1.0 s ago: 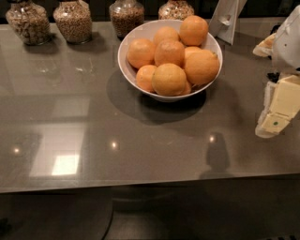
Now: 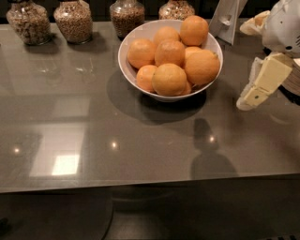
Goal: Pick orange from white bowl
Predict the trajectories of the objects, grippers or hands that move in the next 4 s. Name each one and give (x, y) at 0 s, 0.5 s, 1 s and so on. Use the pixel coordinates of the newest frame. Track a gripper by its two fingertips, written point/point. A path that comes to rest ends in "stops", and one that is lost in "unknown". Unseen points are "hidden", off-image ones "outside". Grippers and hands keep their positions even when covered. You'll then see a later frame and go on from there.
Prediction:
white robot gripper with cream fingers: (240, 105)/(242, 29) (222, 89)/(232, 19) (205, 79)/(222, 20) (196, 76)/(210, 30) (189, 77)/(200, 41) (188, 80)/(199, 44) (190, 81)/(202, 46) (192, 83)/(202, 50) (192, 84)/(202, 52)

